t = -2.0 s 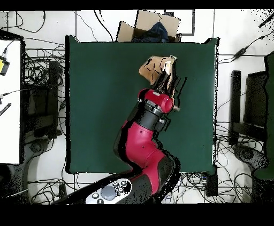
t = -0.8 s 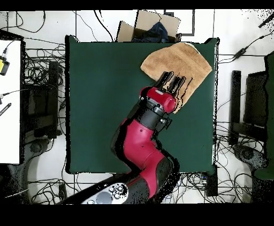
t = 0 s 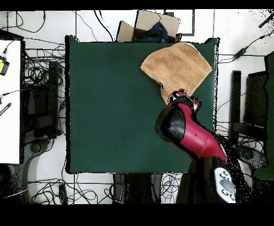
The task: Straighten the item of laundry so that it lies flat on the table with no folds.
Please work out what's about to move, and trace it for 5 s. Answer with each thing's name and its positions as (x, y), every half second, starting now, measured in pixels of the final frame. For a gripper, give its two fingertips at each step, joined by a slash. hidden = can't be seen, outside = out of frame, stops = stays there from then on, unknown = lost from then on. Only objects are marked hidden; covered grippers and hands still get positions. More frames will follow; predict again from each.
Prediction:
gripper: (184, 90)/(193, 94) (162, 78)/(169, 82) (148, 67)/(156, 72) (143, 56)/(151, 61) (147, 43)/(155, 48) (161, 42)/(169, 47) (173, 54)/(180, 59) (168, 65)/(175, 69) (162, 72)/(169, 76) (159, 76)/(166, 80) (160, 75)/(166, 79)

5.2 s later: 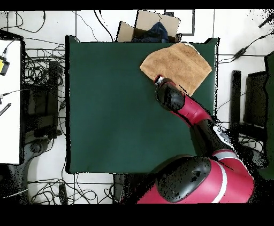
tan towel: (176, 72) (174, 75) (167, 88) (162, 96) (160, 98) stops
gripper: (160, 75)/(166, 79) (157, 79)/(163, 83) (149, 92)/(155, 96) (143, 103)/(149, 107) (139, 112)/(145, 116) (135, 115)/(141, 120) (129, 110)/(135, 115) (128, 96)/(136, 101) (138, 77)/(146, 82) (148, 70)/(156, 76) (151, 73)/(158, 78)

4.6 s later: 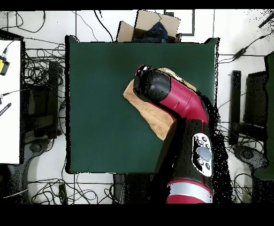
gripper: (148, 71)/(156, 76) (153, 73)/(160, 78) (162, 79)/(168, 84) (158, 86)/(164, 91) (151, 85)/(157, 90) (151, 85)/(157, 90) (152, 85)/(157, 90) (155, 87)/(155, 87) (155, 88)/(155, 88) (149, 89)/(149, 89) (141, 98)/(141, 98)

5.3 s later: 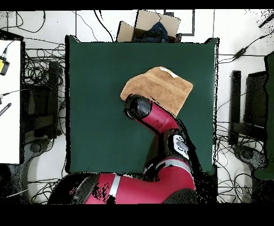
tan towel: (158, 98) (158, 98) (158, 95) (156, 88) (156, 82) (156, 82) (158, 85) (160, 87) (160, 87) (161, 87) (169, 86)
gripper: (137, 102)/(137, 102) (139, 98)/(139, 98) (143, 91)/(143, 91) (142, 80)/(142, 80) (141, 71)/(141, 71) (142, 72)/(142, 72) (146, 78)/(146, 78) (146, 79)/(146, 79) (146, 79)/(146, 79) (148, 78)/(148, 78) (159, 75)/(159, 75)

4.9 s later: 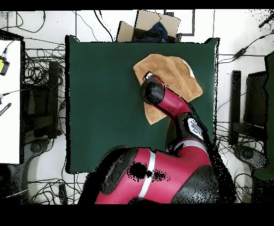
tan towel: (167, 86) (179, 87) (180, 87) (182, 88) stops
gripper: (155, 76)/(155, 76) (170, 74)/(170, 74) (172, 74)/(172, 74) (174, 74)/(174, 74) (186, 77)/(186, 77) (189, 80)/(189, 80) (183, 82)/(183, 82) (170, 86)/(170, 86) (160, 92)/(160, 92) stops

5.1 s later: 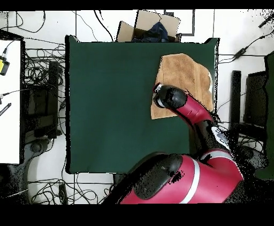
tan towel: (182, 88) (182, 88) (182, 88) (175, 90) (159, 96) (143, 101) (140, 102) stops
gripper: (160, 90)/(160, 90) (160, 90)/(160, 90) (159, 91)/(159, 91) (153, 93)/(153, 93) (136, 99)/(136, 99) (118, 105)/(118, 105) (100, 109)/(100, 109) (83, 120)/(83, 120) (96, 109)/(96, 109) (118, 86)/(118, 86) (128, 69)/(128, 69)

